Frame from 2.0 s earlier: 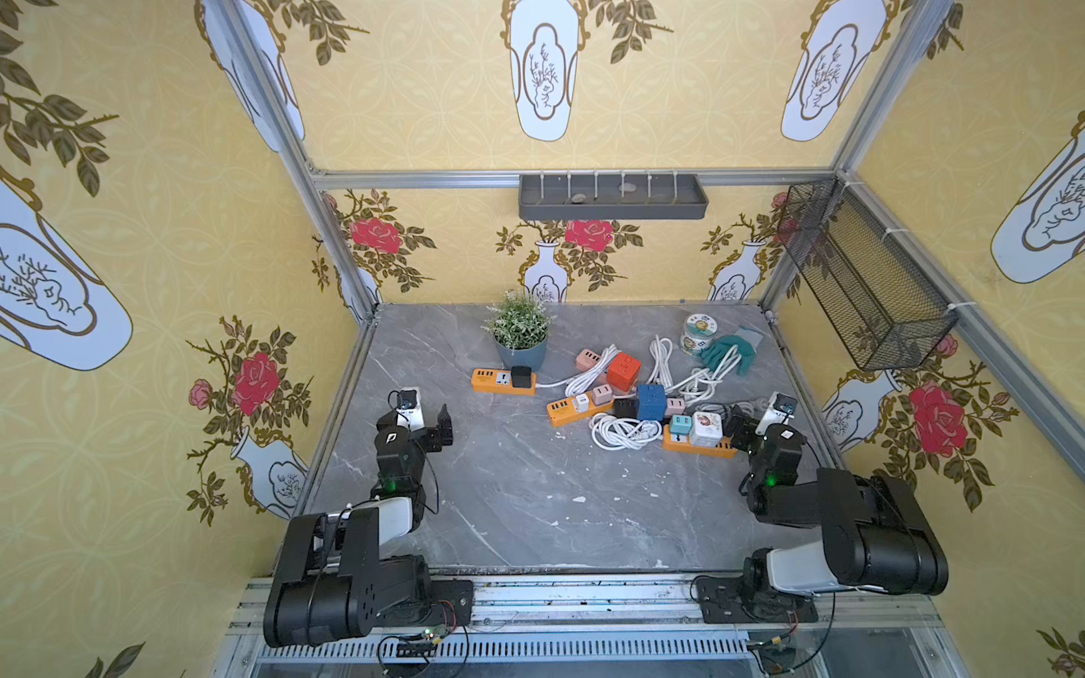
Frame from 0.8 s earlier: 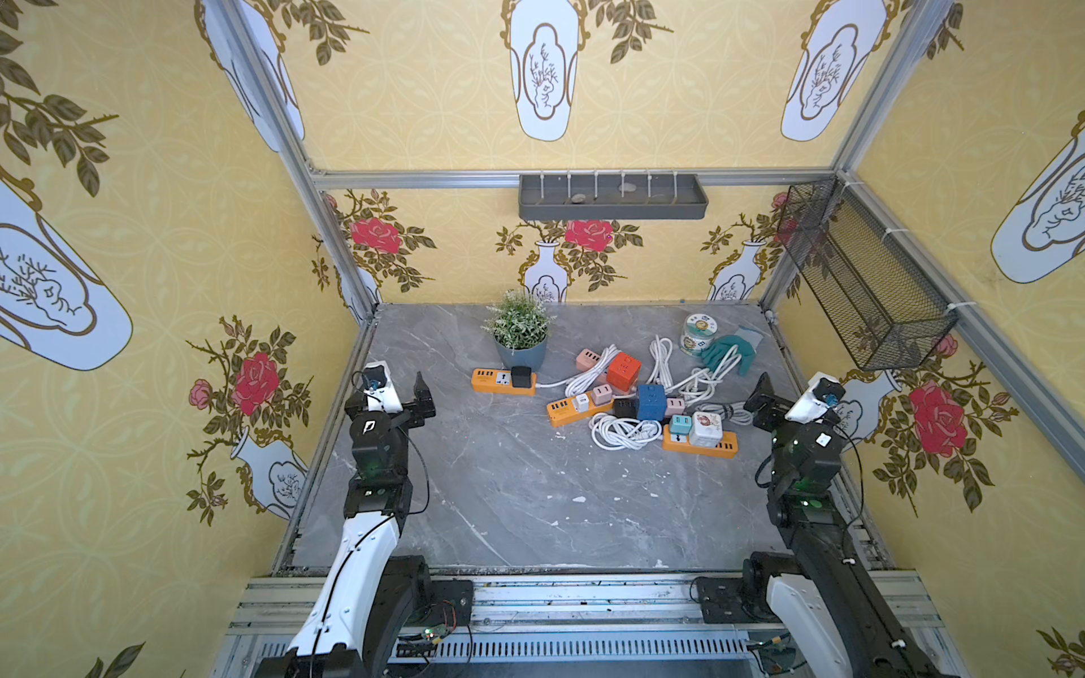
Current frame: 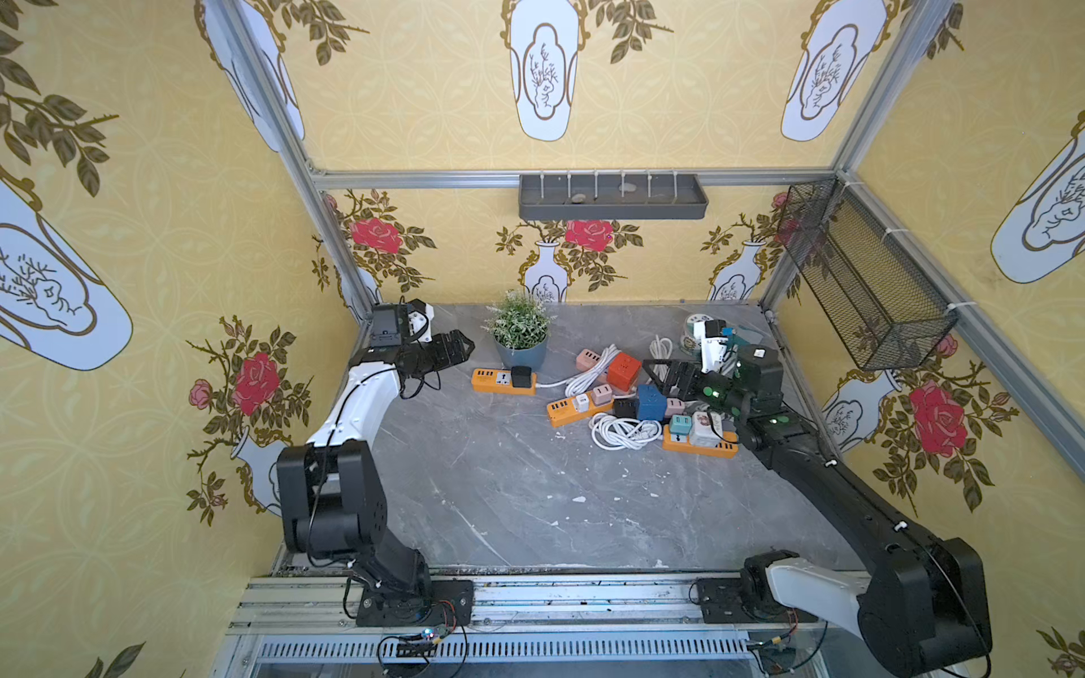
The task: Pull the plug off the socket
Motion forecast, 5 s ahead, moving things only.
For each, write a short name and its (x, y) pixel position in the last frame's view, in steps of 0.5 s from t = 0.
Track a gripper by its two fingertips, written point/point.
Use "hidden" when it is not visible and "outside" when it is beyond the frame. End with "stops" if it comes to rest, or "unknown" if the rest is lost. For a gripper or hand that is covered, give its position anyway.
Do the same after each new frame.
orange power strip: (504, 381) (504, 381) (504, 387) (521, 429) (531, 441) (531, 441) (531, 441) (524, 447) (524, 449) (535, 448) (543, 447)
black plug: (520, 376) (520, 376) (522, 380) (536, 404) (541, 415) (541, 415) (541, 415) (534, 420) (534, 422) (547, 420) (554, 419)
robot's left gripper: (441, 357)/(472, 344) (468, 348)/(480, 338) (488, 365)/(497, 357) (508, 422)/(520, 413) (515, 456)/(541, 451) (481, 439)/(508, 425) (457, 441)/(487, 427) (468, 440)/(496, 428) (469, 444)/(497, 431) (478, 450)/(505, 437) (532, 446)/(545, 438)
robot's right gripper: (644, 362)/(671, 363) (641, 352)/(669, 354) (638, 355)/(666, 357) (642, 364)/(669, 367) (628, 367)/(653, 371) (528, 382)/(565, 387) (527, 393)/(549, 397) (526, 404)/(544, 407) (526, 413)/(545, 415) (534, 411)/(546, 412) (543, 409)/(553, 410)

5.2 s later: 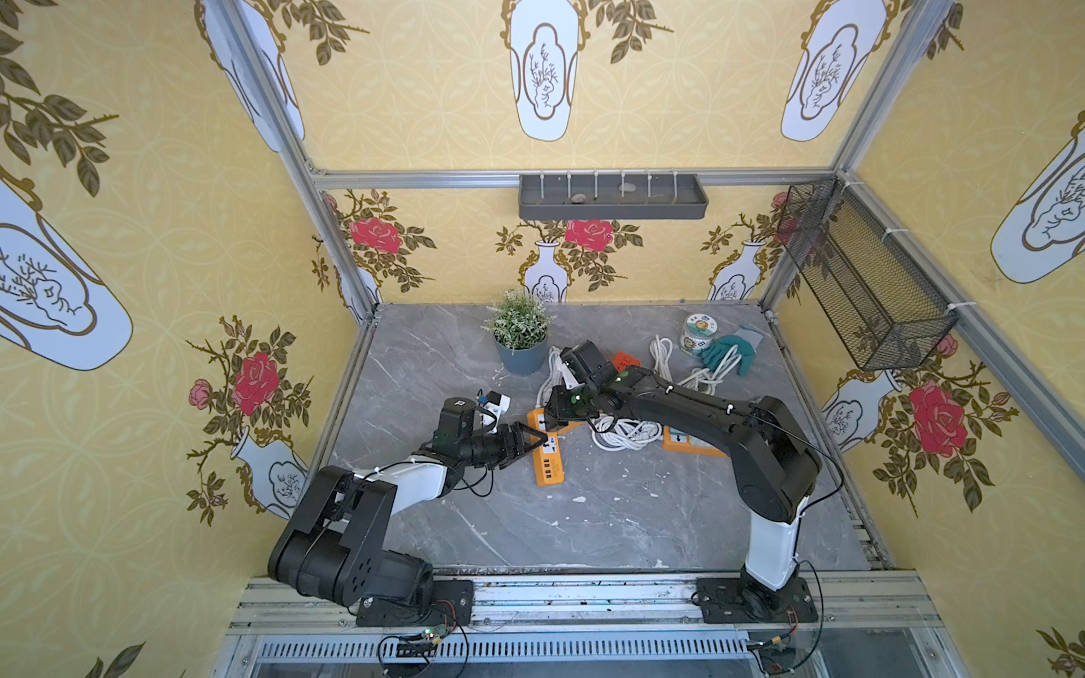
orange power strip: (544, 447) (535, 441) (537, 441) (539, 435) (534, 432) (529, 431) (519, 437) (510, 448) stops
black plug: (554, 419) (549, 414) (554, 415) (559, 411) (554, 408) (547, 406) (556, 404) (580, 404) (577, 415) (550, 453) (570, 496)
robot's left gripper: (532, 449)/(546, 438) (534, 451)/(544, 444) (534, 451)/(540, 445) (538, 440)/(545, 436) (533, 441)/(542, 437) (532, 438)/(541, 434) (525, 436)/(535, 432) (516, 457)/(526, 452) (483, 449)/(506, 433) (455, 424)/(482, 412) (488, 420)/(505, 407)
robot's right gripper: (545, 410)/(556, 410) (540, 405)/(550, 406) (542, 403)/(552, 405) (561, 396)/(570, 399) (556, 399)/(565, 403) (546, 395)/(558, 402) (537, 402)/(547, 406) (574, 393)/(582, 399) (577, 393)/(584, 399) (541, 457)/(550, 457) (563, 490)/(581, 486)

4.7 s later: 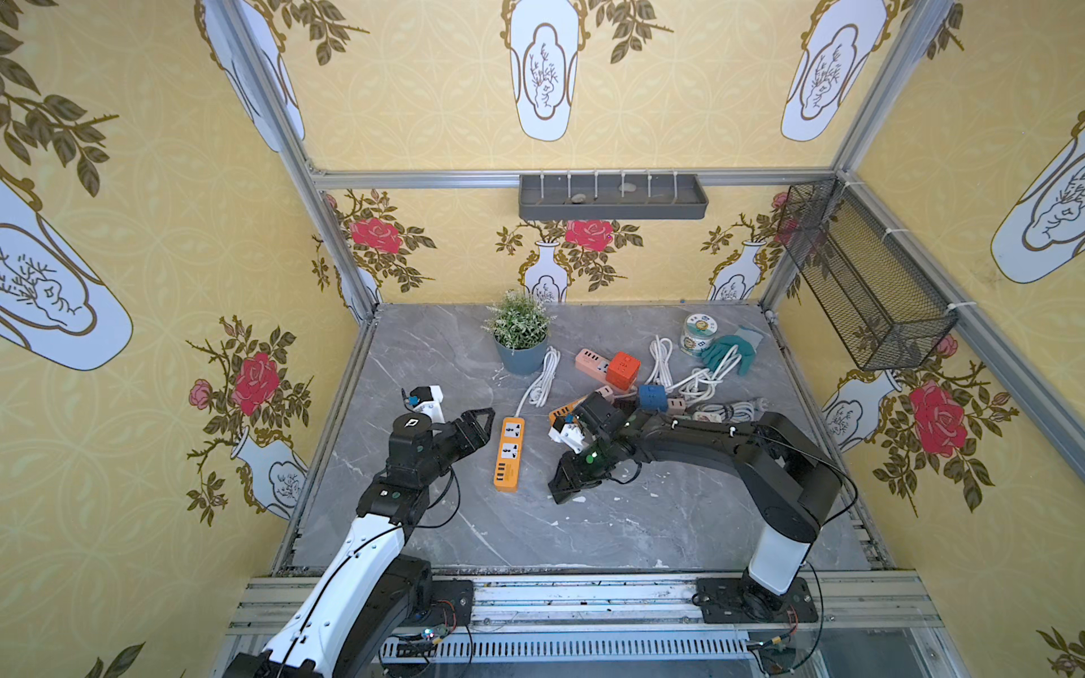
orange power strip: (581, 410) (581, 410) (581, 410) (581, 410) (578, 407) (574, 418) (564, 431) (561, 434) (556, 436) (551, 438) (560, 430)
pink plug: (602, 397) (602, 397) (602, 397) (602, 397) (600, 397) (592, 402) (581, 414) (580, 415) (584, 416) (590, 420) (608, 468)
small white plug: hidden (583, 405) (583, 405) (583, 405) (582, 404) (583, 417) (579, 432) (575, 435) (570, 436) (565, 437) (573, 429)
pink power strip: (604, 368) (604, 368) (604, 368) (604, 368) (604, 368) (595, 361) (588, 358) (582, 358) stops
red-orange cube adapter: (622, 370) (622, 370) (622, 370) hidden hidden (610, 358) (602, 355) (595, 354) stops
robot's left gripper: (471, 423)/(492, 410) (491, 417)/(508, 405) (491, 424)/(509, 411) (489, 425)/(507, 413) (489, 419)/(508, 408) (512, 413)/(530, 408) (543, 438)/(562, 437) (548, 448)/(567, 447) (558, 448)/(566, 446) (548, 454)/(558, 451) (559, 446)/(567, 442)
robot's right gripper: (552, 490)/(562, 488) (570, 461)/(591, 455) (599, 397)/(620, 413) (594, 386)/(613, 411) (601, 387)/(612, 399) (595, 389)/(605, 395) (581, 404)/(591, 406) (576, 402)/(585, 405) (571, 400)/(580, 403) (580, 404)/(588, 407) (599, 449)/(606, 451)

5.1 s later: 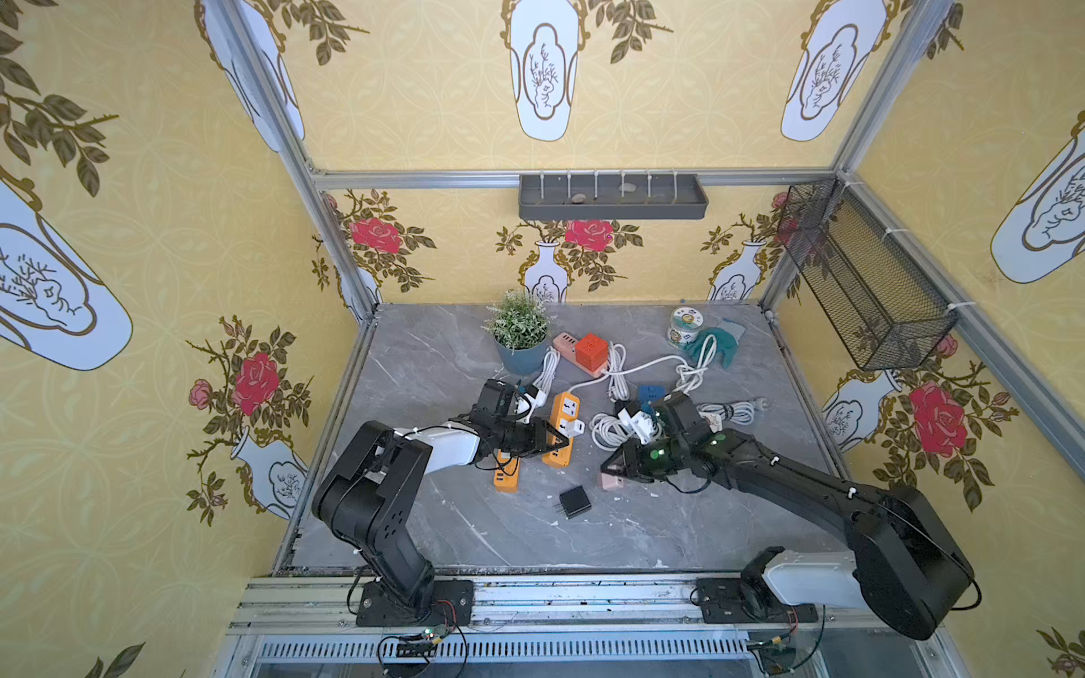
pink plug: (612, 478) (608, 501) (609, 508) (612, 508) (612, 508) (612, 508) (612, 508) (611, 508) (605, 508) stops
small white plug: (575, 427) (577, 426) (579, 426) (579, 427) (577, 428) (577, 430) (602, 430) (647, 464) (628, 516) (624, 529) (624, 529)
robot's left gripper: (559, 445)/(567, 442) (562, 444)/(570, 441) (566, 445)/(574, 442) (566, 444)/(575, 441) (564, 444)/(573, 441) (558, 448)/(567, 445) (557, 452)/(567, 448) (535, 424)/(556, 420) (514, 408)/(540, 405) (506, 406)/(533, 402) (490, 415)/(523, 406)
robot's right gripper: (602, 469)/(609, 471) (593, 497)/(607, 499) (608, 431)/(638, 440) (578, 413)/(594, 425) (569, 422)/(579, 428) (578, 426)/(586, 431) (598, 416)/(606, 421) (641, 463)/(649, 469) (616, 509)/(627, 515) (612, 469)/(636, 476) (635, 373)/(665, 380)

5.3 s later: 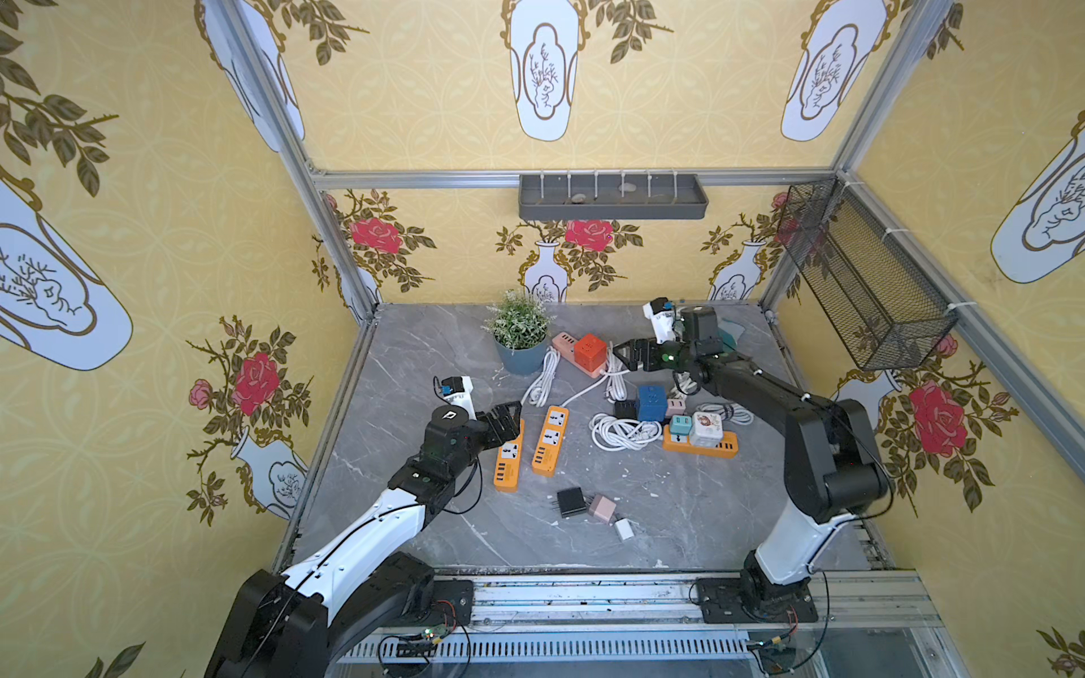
pink power strip: (578, 354) (578, 354) (579, 353) (577, 372) (572, 402) (566, 420) stops
red-orange cube adapter: (590, 353) (590, 353) (594, 348) (599, 369) (599, 399) (591, 415) (585, 415) (585, 423) (582, 433) stops
teal glove: (715, 342) (715, 342) (715, 342) (690, 337) (656, 337) (641, 339) stops
small labelled jar: (685, 325) (685, 325) (685, 325) (671, 319) (654, 311) stops
robot's left gripper: (486, 414)/(518, 403) (476, 405)/(511, 395) (477, 405)/(512, 394) (494, 404)/(521, 390) (533, 423)/(547, 403) (547, 436)/(555, 413) (554, 412)/(556, 403) (550, 407)/(555, 401) stops
robot's right gripper: (614, 350)/(642, 346) (586, 357)/(608, 339) (580, 357)/(594, 343) (593, 350)/(608, 334) (582, 425)/(594, 405) (577, 424)/(590, 404) (569, 428)/(581, 409) (570, 416)/(594, 393) (578, 437)/(601, 417) (578, 439)/(605, 412) (578, 447)/(591, 432)

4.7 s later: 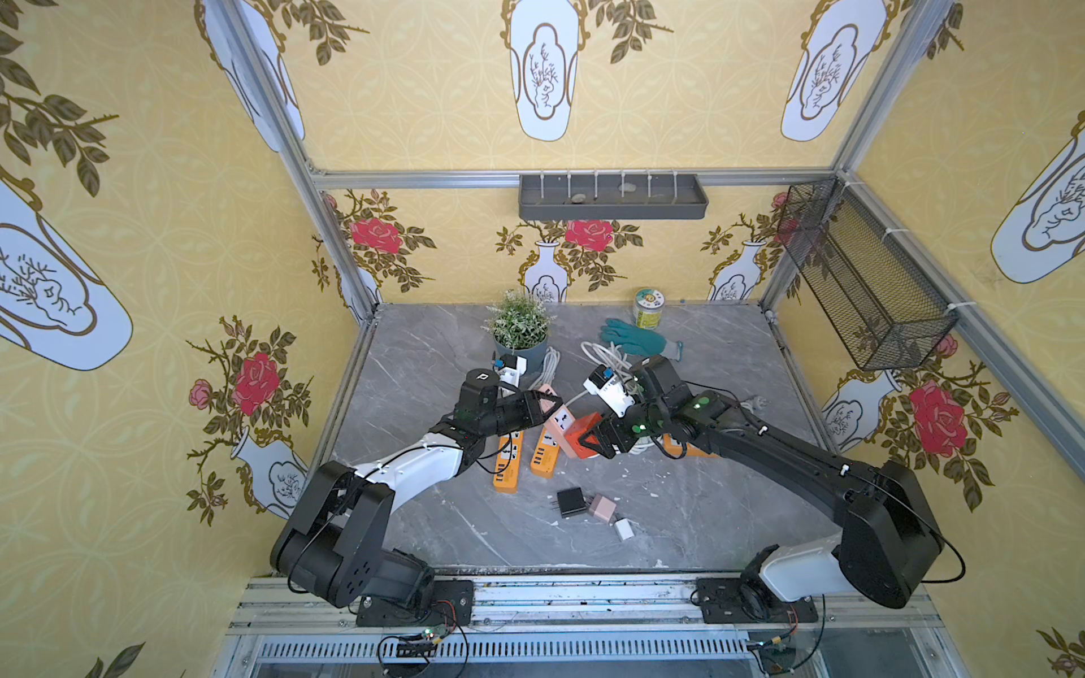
pink power strip: (558, 420) (556, 421) (542, 429) (497, 397) (445, 393) (452, 403) stops
red-orange cube adapter: (585, 436) (585, 433) (614, 426) (658, 421) (656, 433) (649, 472) (649, 494) (666, 499) stops
robot's left gripper: (554, 404)/(561, 401) (551, 402)/(560, 398) (537, 410)/(546, 406) (471, 385)/(476, 377) (420, 384)/(421, 374) (418, 400)/(420, 380) (398, 415)/(410, 387) (515, 398)/(537, 389) (543, 408)/(568, 405) (535, 407)/(557, 400) (535, 410)/(556, 402)
robot's right gripper: (581, 440)/(603, 418) (579, 444)/(594, 427) (598, 443)/(613, 428) (651, 414)/(666, 416) (645, 425)/(657, 432) (641, 468)/(656, 478) (634, 490)/(658, 504) (670, 441)/(706, 461) (661, 398)/(693, 421) (640, 394)/(677, 405) (632, 398)/(664, 401)

